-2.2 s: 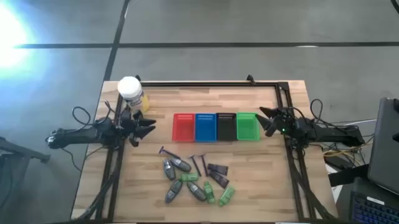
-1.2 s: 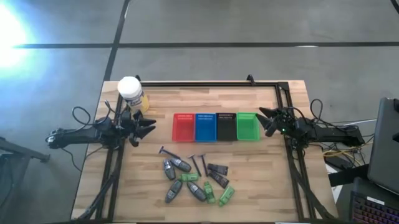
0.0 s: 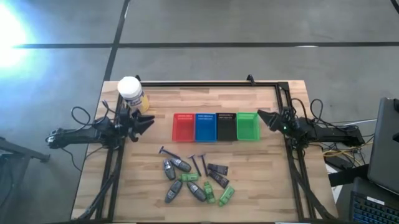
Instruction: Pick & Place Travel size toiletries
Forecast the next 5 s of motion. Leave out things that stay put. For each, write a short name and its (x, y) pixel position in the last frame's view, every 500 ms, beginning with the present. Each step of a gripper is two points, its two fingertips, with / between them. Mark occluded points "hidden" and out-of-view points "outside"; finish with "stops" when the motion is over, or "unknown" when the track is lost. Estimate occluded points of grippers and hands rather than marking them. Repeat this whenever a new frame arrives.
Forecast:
robot's left gripper: (155, 118)/(155, 122) (154, 118)/(152, 119) (154, 118)/(153, 119) (154, 119)/(153, 120) (156, 125)/(154, 127) stops
robot's right gripper: (257, 112)/(257, 111) (255, 115)/(254, 116) (250, 126)/(246, 126) (234, 163)/(235, 158) (228, 186)/(230, 179) (241, 195)/(235, 184) (237, 203)/(226, 191) (230, 206)/(220, 196) (227, 201)/(221, 194) (229, 196)/(227, 191) (235, 155)/(240, 153)

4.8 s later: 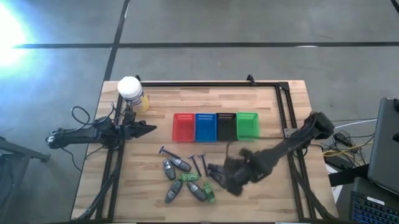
small green bottle: hidden hidden (246, 127) (236, 127) hidden hidden hidden (223, 127) stops
robot's left gripper: (158, 128)/(156, 129) (157, 126)/(156, 127) (157, 126)/(156, 126) (157, 125)/(155, 125) (157, 125)/(155, 125) (157, 125)/(155, 125) (158, 131)/(156, 131) (158, 139)/(157, 139) stops
robot's right gripper: (231, 174)/(233, 169) (245, 134)/(250, 134) (247, 127)/(252, 127) (229, 122)/(233, 122) (219, 123)/(225, 123) (215, 132)/(226, 129) (209, 179)/(219, 175) (202, 196)/(214, 191) (204, 194)/(215, 188) (207, 195)/(219, 190) (208, 194)/(219, 193)

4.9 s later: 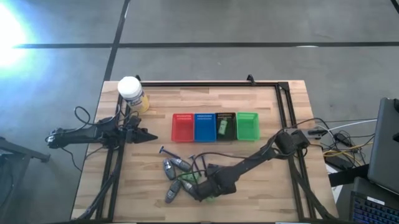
small green bottle: (207, 192) (213, 191) (220, 164) (227, 137) (229, 126) stops
robot's left gripper: (158, 139)/(157, 139) (158, 138)/(157, 138) (158, 138)/(157, 138) (159, 132)/(158, 132) (159, 130)/(158, 129) (159, 129)/(158, 129) (159, 137)/(158, 137) (156, 144)/(154, 146) (163, 146)/(161, 151) (176, 160)/(173, 166) (191, 168)/(188, 175)
robot's right gripper: (206, 195)/(217, 193) (212, 195)/(219, 193) (209, 183)/(213, 182) (229, 128)/(233, 128) (226, 128)/(233, 127) (213, 143)/(222, 137) (202, 178)/(204, 167) (195, 183)/(198, 172) (204, 179)/(207, 167) (209, 178)/(211, 167) (219, 167)/(224, 156)

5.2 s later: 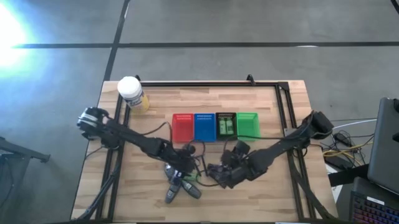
small green bottle: (188, 177) (188, 177) (187, 175) (186, 174) (186, 171) (192, 159) (198, 150) (200, 149) (202, 149) (203, 148) hidden
robot's left gripper: (196, 170)/(193, 177) (195, 174)/(192, 180) (190, 168)/(186, 180) (184, 167)/(179, 178) (182, 169)/(180, 175) (191, 151)/(191, 158) (197, 144)/(197, 151) (200, 145)/(200, 152) (200, 145)/(200, 152) (200, 145)/(200, 153) (188, 138)/(190, 152)
robot's right gripper: (222, 165)/(228, 154) (223, 165)/(231, 153) (225, 165)/(233, 153) (224, 165)/(231, 154) (222, 169)/(228, 159) (214, 161)/(222, 154) (203, 149)/(211, 144) (201, 151)/(208, 147) (200, 152)/(205, 149) (202, 149)/(204, 148) (221, 139)/(224, 138)

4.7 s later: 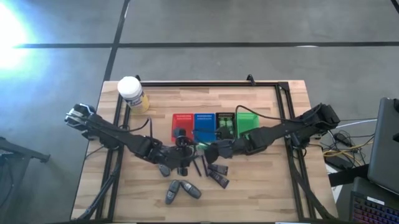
small green bottle: (204, 147) hidden hidden (228, 123) stops
gray roll-on deodorant: hidden hidden hidden (172, 155) (171, 155) (170, 156) (169, 158) (169, 158) (169, 158) (176, 157) (185, 154)
robot's left gripper: (197, 143)/(198, 154) (183, 138)/(185, 150) (178, 144)/(179, 157) (172, 150)/(171, 162) (174, 151)/(171, 162) (175, 153)/(172, 164) (172, 154)/(170, 164) (169, 154)/(166, 163) (170, 155)/(167, 162) (178, 152)/(176, 160) (188, 148)/(186, 158)
robot's right gripper: (206, 148)/(209, 147) (230, 132)/(233, 131) (228, 125)/(233, 124) (223, 133)/(233, 128) (223, 154)/(234, 148) (224, 154)/(234, 148) (223, 154)/(234, 148) (224, 154)/(234, 148) (223, 154)/(234, 148) (213, 158)/(221, 152) (201, 163)/(206, 149)

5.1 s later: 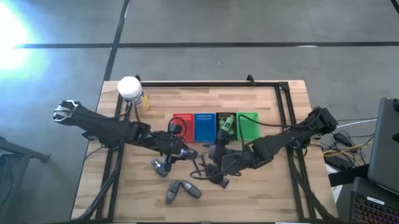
gray roll-on deodorant: (186, 154) (187, 156) (195, 159) (198, 159) (199, 159) (200, 159) (201, 159) (203, 158) hidden hidden hidden
robot's left gripper: (189, 148)/(187, 157) (190, 152)/(187, 161) (199, 155)/(195, 164) (202, 153)/(198, 162) (202, 154)/(198, 163) (204, 155)/(200, 164) (206, 155)/(202, 163) (206, 150)/(202, 162) (191, 141)/(189, 154) (178, 135)/(177, 148) (172, 131)/(172, 144)
robot's right gripper: (200, 163)/(203, 147) (201, 162)/(199, 146) (202, 164)/(197, 148) (203, 167)/(199, 153) (202, 166)/(198, 155) (204, 166)/(199, 155) (204, 164)/(199, 156) (204, 163)/(201, 155) (219, 152)/(218, 143) (243, 125)/(250, 120) (243, 117)/(250, 116)

